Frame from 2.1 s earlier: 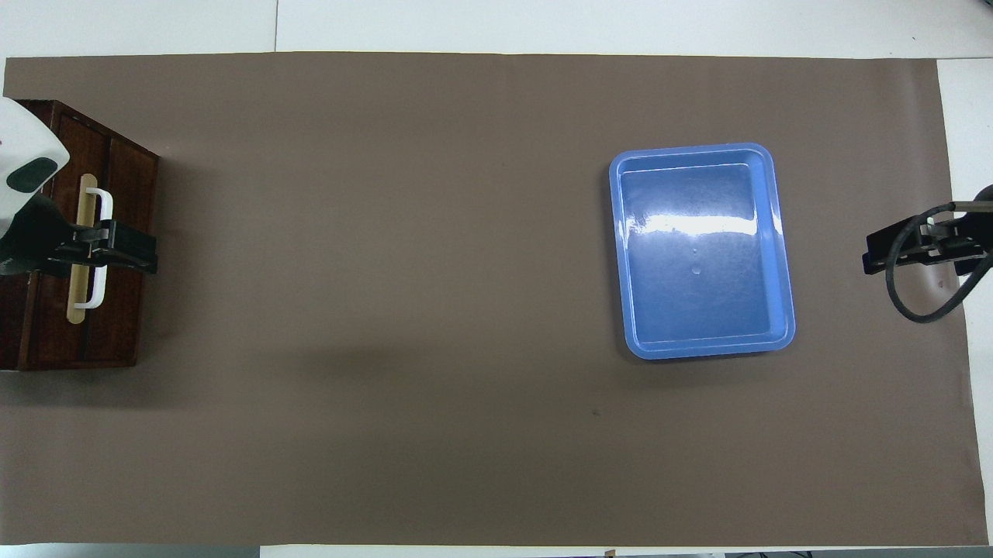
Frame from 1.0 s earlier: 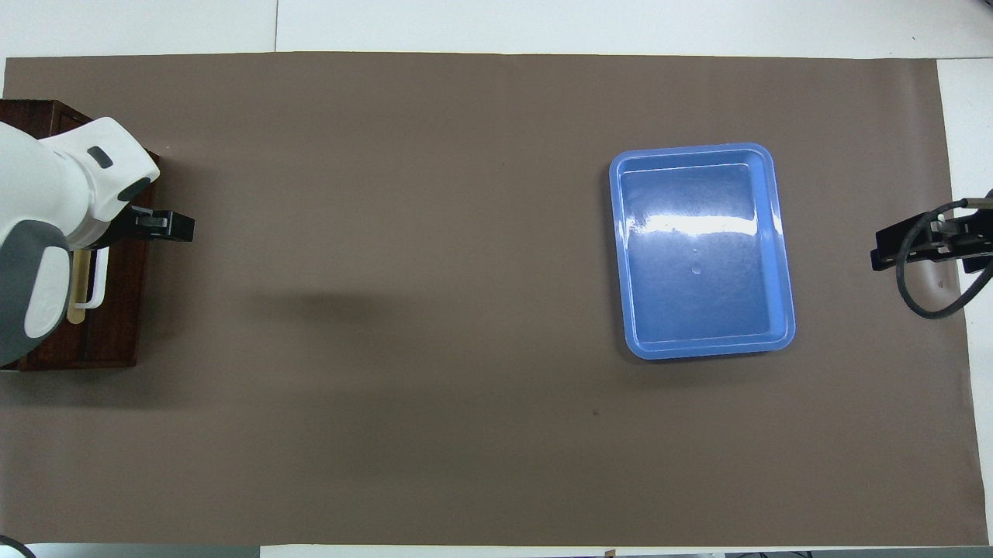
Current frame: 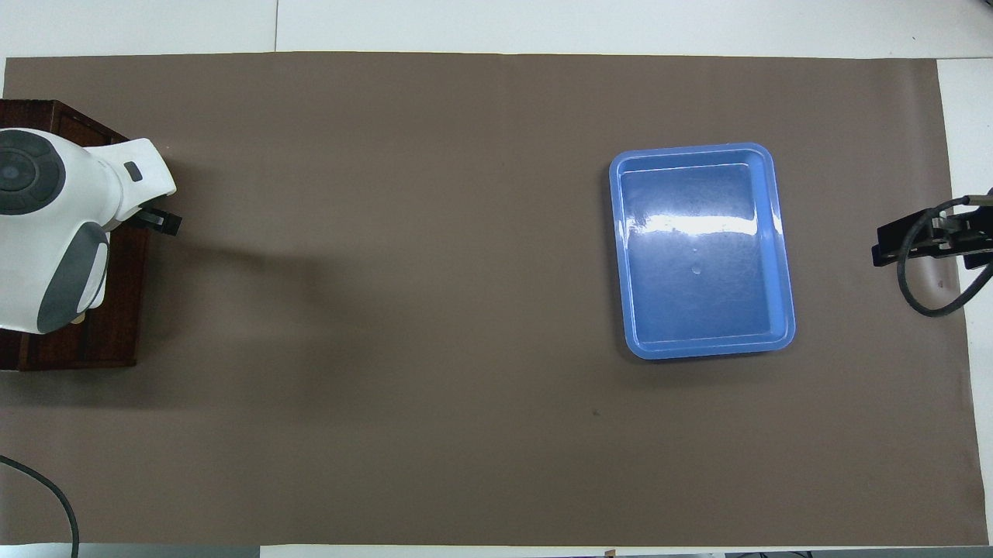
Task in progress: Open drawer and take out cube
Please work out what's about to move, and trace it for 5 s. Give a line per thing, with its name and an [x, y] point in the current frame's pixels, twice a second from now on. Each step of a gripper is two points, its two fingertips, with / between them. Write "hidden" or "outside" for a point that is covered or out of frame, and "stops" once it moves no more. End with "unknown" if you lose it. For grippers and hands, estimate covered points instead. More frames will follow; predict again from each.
wooden drawer with white handle: [74, 248] [74, 248] [129, 249] stops
yellow cube: hidden hidden hidden hidden [160, 260] [160, 260] [161, 262] [163, 265] [168, 257] [214, 210] [368, 238]
robot's left gripper: [158, 218]/[88, 196] [177, 233]/[111, 214] [304, 235]/[242, 228] [294, 212]/[227, 215] [169, 168]/[100, 195] [145, 189]/[102, 245] [149, 214]/[118, 272] [158, 226]/[126, 283] [153, 227]/[136, 265] [189, 171]/[179, 212] [348, 214]/[349, 254]
robot's right gripper: [966, 258]/[880, 256] [967, 259]/[880, 256] [980, 255]/[894, 254] [982, 254]/[896, 255] [981, 254]/[895, 255] [976, 257]/[892, 258] [973, 252]/[888, 252] [850, 294]/[777, 267] [729, 318]/[675, 272] [679, 311]/[637, 258] [601, 309]/[576, 248]

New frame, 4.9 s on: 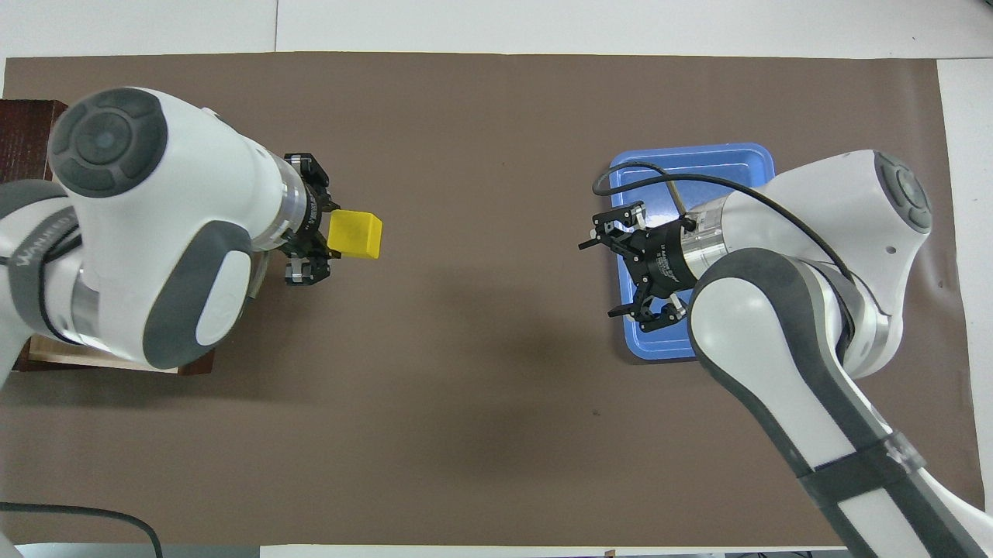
wooden drawer with white handle: [137, 250] [137, 250] [137, 250] [137, 250] [137, 250] [137, 250] [137, 250] [136, 249] [131, 247] [111, 243] [84, 244]
yellow cube: [355, 234] [459, 270] [491, 280] [504, 295] [504, 295] [504, 294] [510, 287] [559, 264] [664, 267] [685, 292] [674, 305]
robot's left gripper: [334, 210]/[334, 250] [438, 253]/[444, 291] [468, 262]/[477, 299] [480, 276]/[488, 312] [479, 275]/[487, 312] [479, 276]/[487, 312] [471, 265]/[482, 312] [361, 215]/[376, 277] [225, 191]/[233, 253] [187, 183]/[184, 247] [111, 188]/[107, 251]
robot's right gripper: [611, 308]/[584, 247] [565, 323]/[548, 261] [534, 326]/[523, 266] [518, 326]/[509, 265] [509, 329]/[499, 268] [501, 317]/[495, 276] [501, 308]/[496, 271] [552, 281]/[549, 244] [660, 279]/[656, 243] [673, 313]/[668, 280] [665, 323]/[659, 292]

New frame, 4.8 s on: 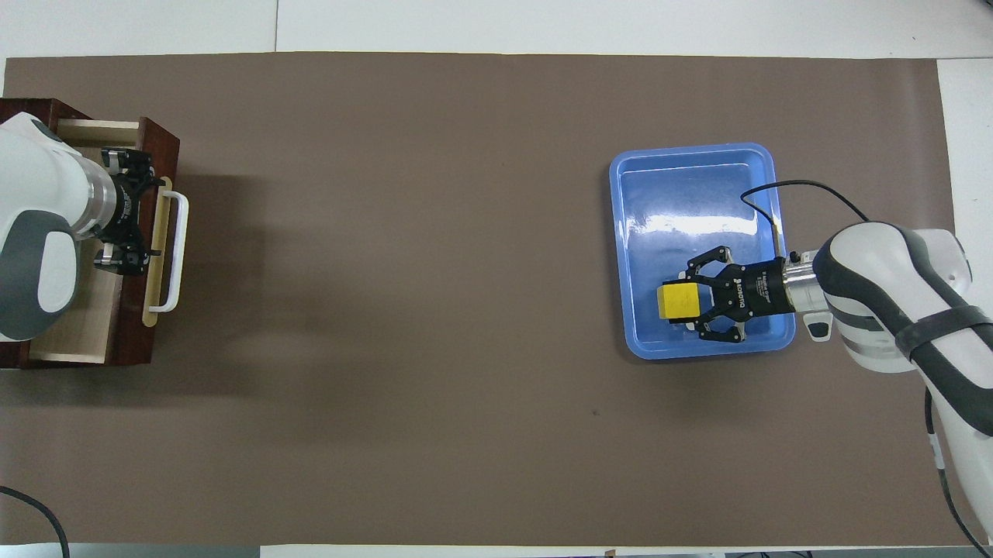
yellow cube: [678, 301] [668, 311] [658, 316] [655, 319] [656, 319] [654, 312] [653, 304] stops
robot's left gripper: [153, 183]/[150, 247] [81, 194]/[76, 257] [109, 192]/[91, 254] [156, 224]/[90, 268] [160, 262]/[81, 279] [150, 278]/[68, 283] [163, 285]/[82, 285] [160, 284]/[79, 283] stops
robot's right gripper: [668, 319]/[663, 287] [659, 328]/[653, 297] [645, 334]/[639, 303] [646, 335]/[640, 301] [654, 343]/[644, 290] [655, 325]/[645, 271] [655, 303]/[646, 245] [712, 273]/[691, 207] [873, 261]/[809, 217] [980, 238]/[896, 240] [982, 251]/[898, 255]

